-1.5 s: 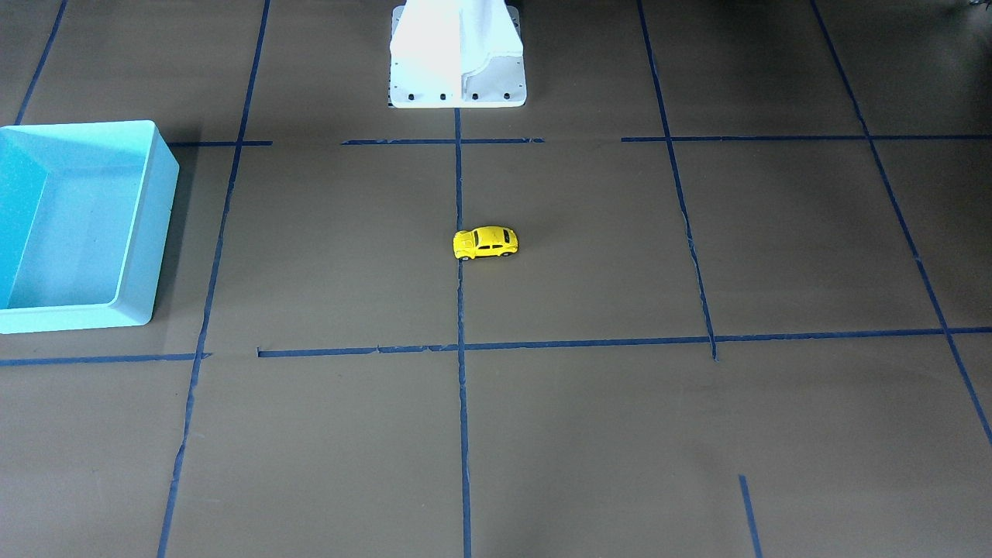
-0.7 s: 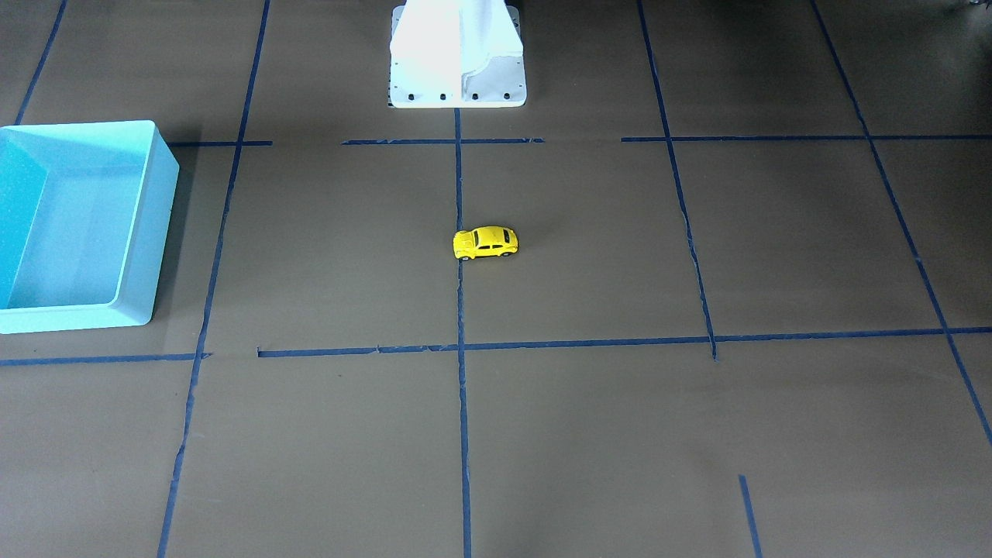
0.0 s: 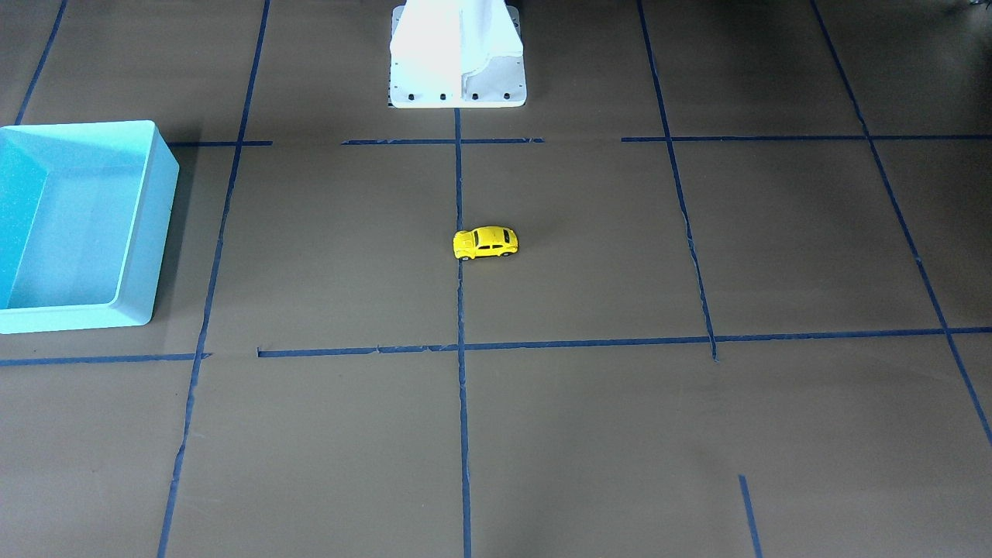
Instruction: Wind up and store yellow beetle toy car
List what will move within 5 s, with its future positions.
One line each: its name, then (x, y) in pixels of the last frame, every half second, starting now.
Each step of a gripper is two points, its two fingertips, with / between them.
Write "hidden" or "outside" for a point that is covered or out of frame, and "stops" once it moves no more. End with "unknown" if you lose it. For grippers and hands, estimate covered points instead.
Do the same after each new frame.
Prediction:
robot's left gripper: outside outside outside outside (940, 241)/(877, 205) (753, 254)/(709, 203) (594, 231)/(571, 180) (518, 231)/(508, 179) (493, 238)/(488, 189) (494, 252)/(489, 205) (487, 265)/(483, 219)

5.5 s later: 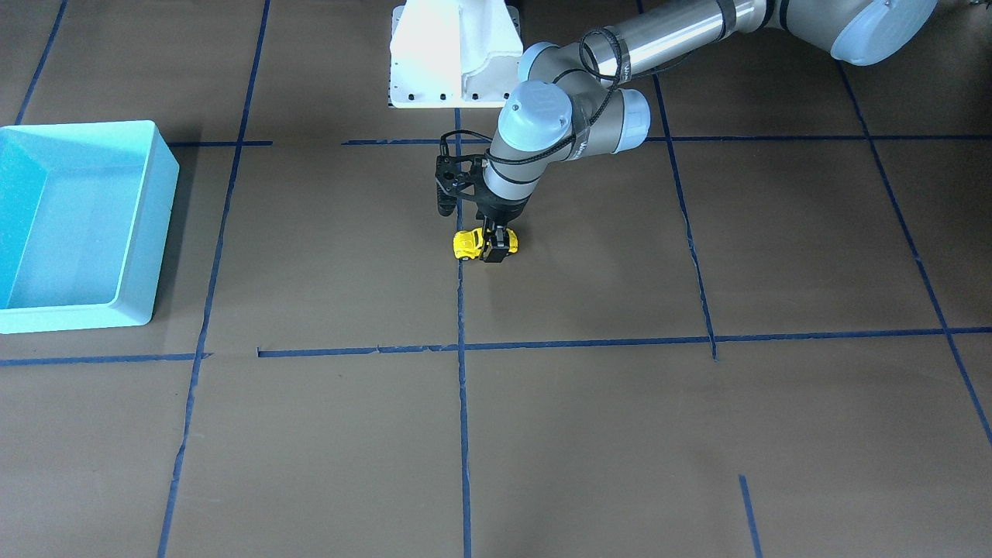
yellow beetle toy car: (485, 242) (485, 242) (485, 242) (472, 234) (452, 222) (447, 219) (450, 219) (458, 219) (475, 219) (492, 219) (506, 219)
robot's left gripper: (482, 264)/(479, 225) (476, 262)/(473, 225) (476, 263)/(474, 236) (465, 255)/(463, 233) (437, 235)/(438, 212) (428, 235)/(430, 212) (434, 236)/(436, 214) (446, 237)/(447, 215) (463, 235)/(463, 213) (482, 234)/(481, 212) (496, 235)/(495, 214)

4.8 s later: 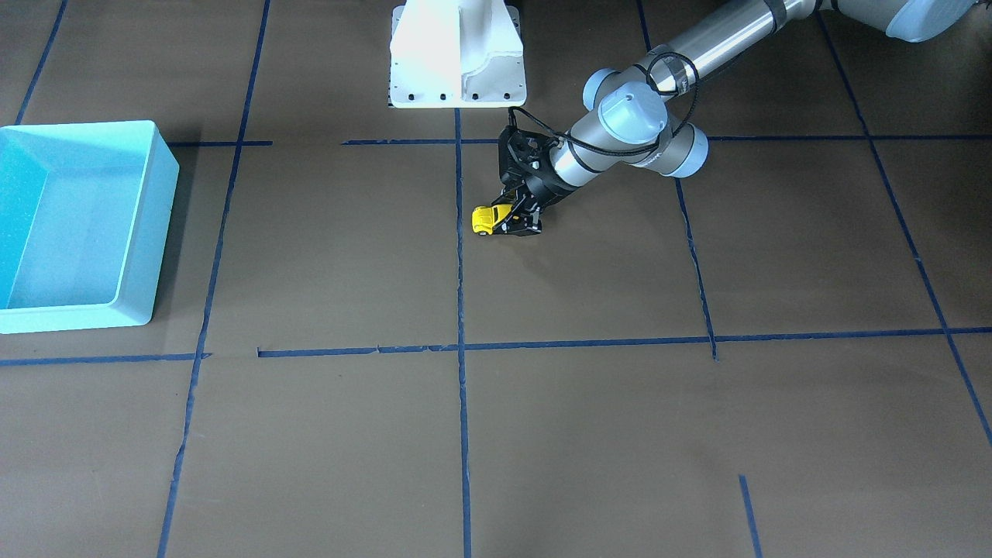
yellow beetle toy car: (504, 219) (512, 220) (506, 219) (467, 219) (374, 222) (281, 225) (219, 226) stops
robot's left gripper: (491, 235)/(490, 213) (504, 237)/(502, 215) (520, 237)/(518, 215) (557, 243)/(552, 198) (594, 243)/(588, 196) (649, 241)/(634, 193) (746, 231)/(713, 186) (951, 212)/(888, 183) outside outside outside
robot's right gripper: outside outside outside outside outside outside outside outside outside outside (48, 129)/outside

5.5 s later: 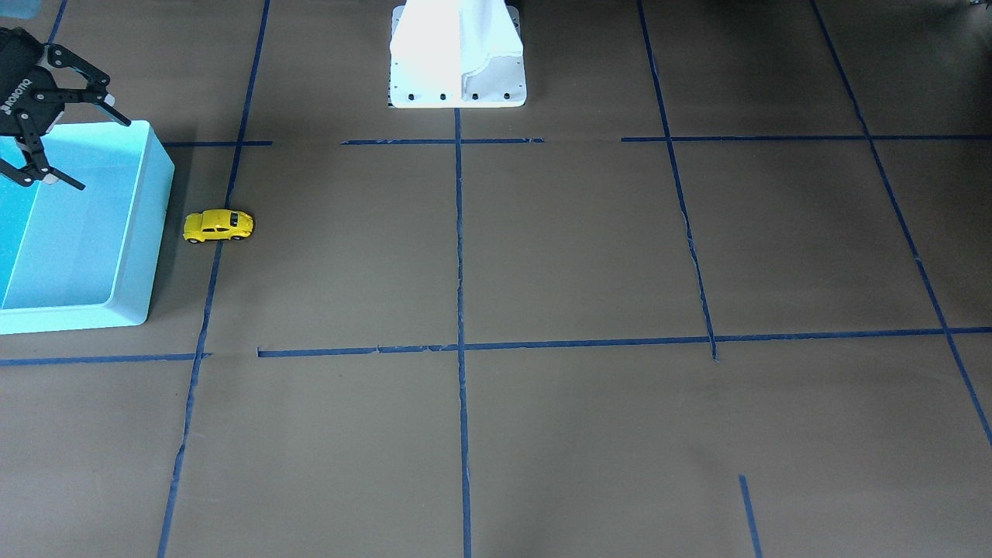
yellow beetle toy car: (219, 226) (219, 226) (219, 226) (219, 226) (219, 226) (219, 226) (219, 226) (219, 226) (213, 223) (195, 212) (177, 202)
robot's right gripper: (126, 127)/(84, 184) (203, 144)/(175, 194) (222, 151)/(207, 196) (203, 162)/(197, 205) (206, 173)/(202, 217) (214, 188)/(210, 231) (214, 191)/(212, 235) (214, 192)/(213, 236) (217, 197)/(217, 234) (213, 210)/(212, 232) (188, 192)/(185, 215)

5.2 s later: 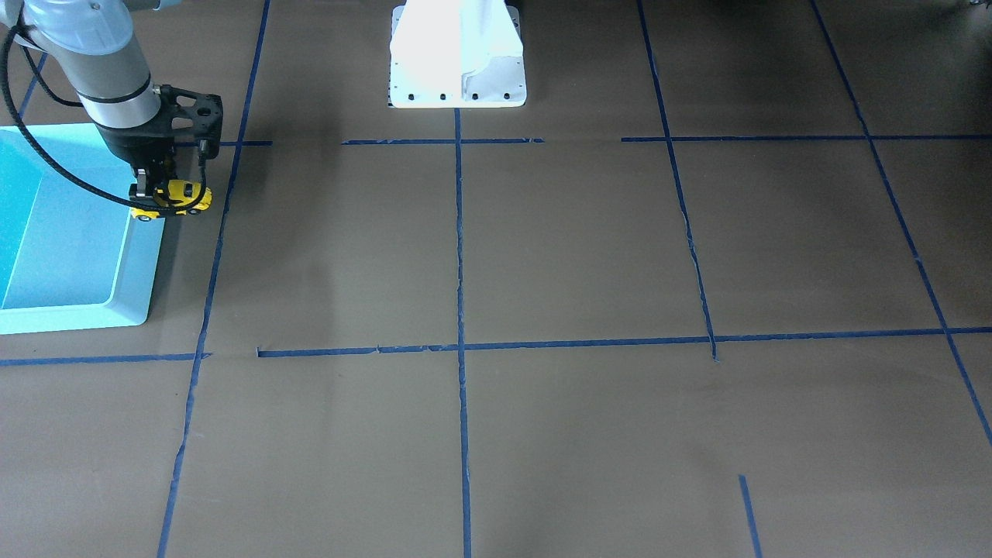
yellow beetle toy car: (171, 198) (111, 194) (75, 200) (51, 211) (60, 217) (68, 224) (78, 230) stops
robot's right gripper: (170, 187)/(167, 211) (102, 181)/(99, 206) (53, 187)/(49, 211) (52, 199)/(47, 222) (55, 204)/(50, 227) (67, 211)/(63, 234) (72, 201)/(67, 239) (82, 195)/(74, 244) (29, 202)/(4, 256) outside outside

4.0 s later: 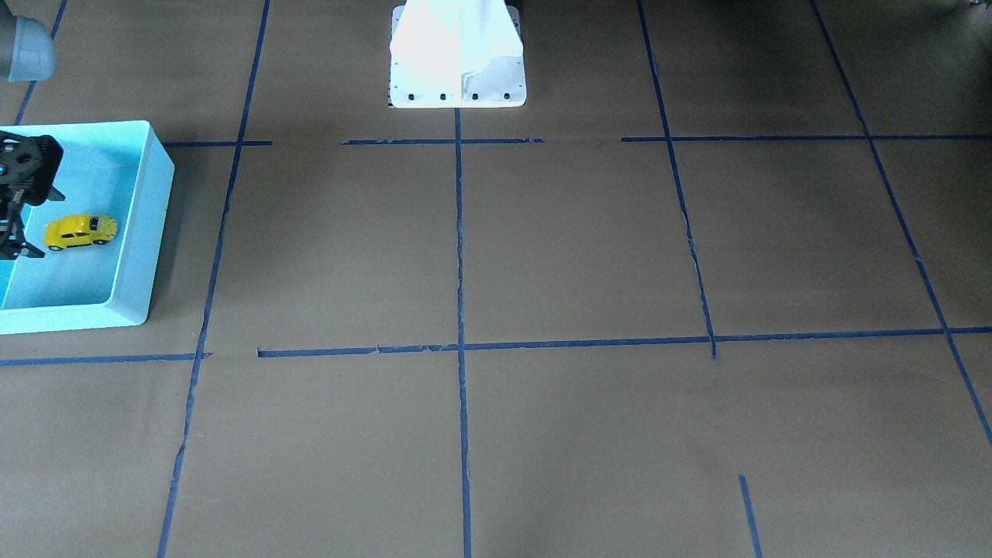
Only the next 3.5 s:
robot's right gripper: (29, 202)/(4, 256) outside outside outside outside outside stops

